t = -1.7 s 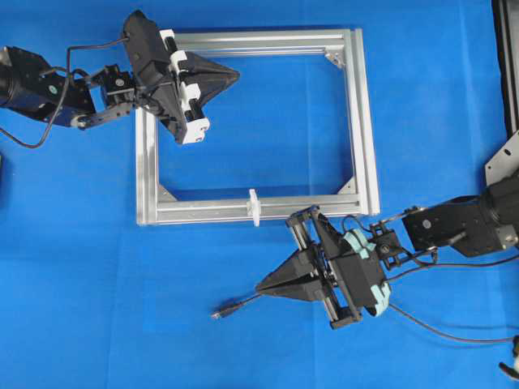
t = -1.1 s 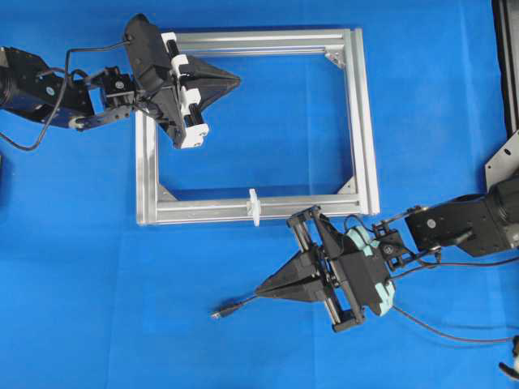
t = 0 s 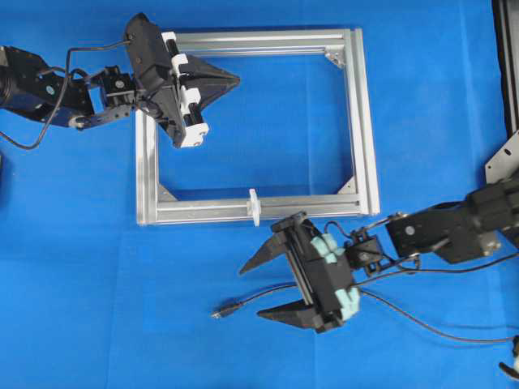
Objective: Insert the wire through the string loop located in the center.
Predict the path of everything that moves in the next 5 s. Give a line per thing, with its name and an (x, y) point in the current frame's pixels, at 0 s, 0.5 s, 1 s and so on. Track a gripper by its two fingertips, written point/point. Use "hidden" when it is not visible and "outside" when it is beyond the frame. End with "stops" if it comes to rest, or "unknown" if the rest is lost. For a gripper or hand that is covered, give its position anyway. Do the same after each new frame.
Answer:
black wire with USB plug: (367, 297) (367, 297) (367, 294) (365, 291) (368, 286) (369, 284) (369, 283) (370, 282) (370, 282) (375, 279) (394, 268)
robot's right gripper: (261, 324)/(240, 270) (258, 316)/(242, 269) (254, 303)/(246, 280) (250, 292)/(249, 291) (252, 290)/(251, 288) (258, 286)/(257, 284) (258, 286)/(258, 285) (258, 286)/(258, 285) (258, 286)/(258, 285) (258, 286)/(258, 285) (285, 278)/(285, 276)

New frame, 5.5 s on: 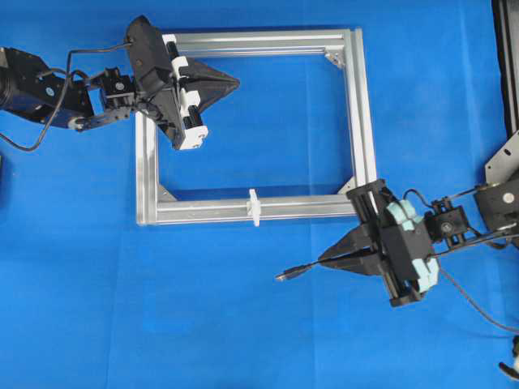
black wire with USB plug: (414, 258) (412, 244) (405, 217) (404, 216) (404, 215) (404, 215) (404, 215) (402, 216) (392, 221) (378, 227) (371, 229)
robot's right gripper: (324, 266)/(324, 264) (321, 247)/(320, 245) (314, 205)/(314, 204) (314, 203)/(313, 201) (314, 203)/(313, 201) (314, 203)/(313, 201) (313, 202)/(313, 201) (313, 203)/(313, 201) (290, 206)/(290, 204) (260, 208)/(260, 206) (257, 207)/(257, 206)

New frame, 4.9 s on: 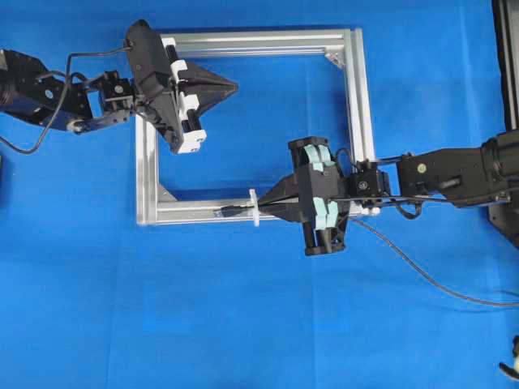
robot's left gripper: (232, 91)/(233, 95) (226, 145)/(227, 149) (223, 207)/(223, 211) (224, 207)/(223, 211) (228, 183)/(224, 239) (233, 191)/(231, 244) (234, 192)/(233, 244) (235, 192)/(233, 244) (235, 192)/(233, 244) (235, 203)/(234, 233) (235, 214)/(235, 222)

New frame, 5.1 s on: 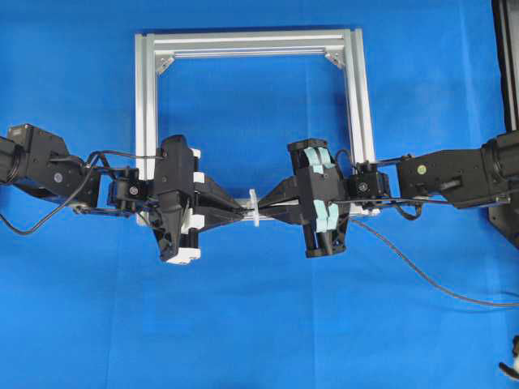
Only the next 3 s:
black wire with USB plug: (371, 230) (371, 231) (370, 233) (358, 241) (325, 257) (307, 253) (310, 254)
robot's left gripper: (235, 213)/(235, 221) (235, 214)/(235, 222) (235, 214)/(235, 222) (217, 213)/(217, 220) (151, 211)/(150, 219) (116, 205)/(115, 213) (116, 194)/(113, 216)
robot's right gripper: (257, 209)/(257, 207) (258, 223)/(256, 192) (259, 235)/(256, 178) stops

